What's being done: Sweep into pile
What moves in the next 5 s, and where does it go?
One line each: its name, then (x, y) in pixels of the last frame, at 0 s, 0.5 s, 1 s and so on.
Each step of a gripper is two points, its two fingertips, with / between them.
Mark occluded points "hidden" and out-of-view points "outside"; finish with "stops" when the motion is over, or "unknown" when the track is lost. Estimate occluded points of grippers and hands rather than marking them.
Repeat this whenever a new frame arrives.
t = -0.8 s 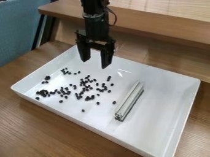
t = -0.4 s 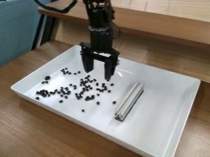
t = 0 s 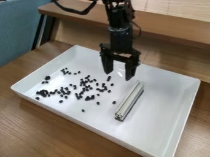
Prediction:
silver aluminium bar: (129, 101) (129, 101) (129, 101) (129, 101) (123, 104) (114, 108) (106, 106) (99, 95) (87, 86) (72, 83) (64, 82)
black beans: (75, 88) (75, 88) (75, 88) (75, 88) (75, 88) (75, 88) (75, 88) (73, 86) (68, 84) (60, 84) (56, 84)
black robot gripper: (108, 73)/(128, 80) (120, 81)/(141, 87) (123, 91)/(143, 99) (124, 99)/(142, 107) (119, 102)/(132, 111) (112, 105)/(122, 114) (105, 103)/(112, 112) (97, 92)/(105, 100) (85, 84)/(93, 91) (69, 81)/(78, 88) (61, 80)/(70, 86)

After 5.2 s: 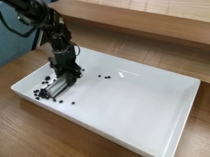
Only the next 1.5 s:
black robot gripper: (61, 80)/(70, 86) (60, 79)/(74, 87) (60, 77)/(78, 84) (63, 72)/(80, 75)

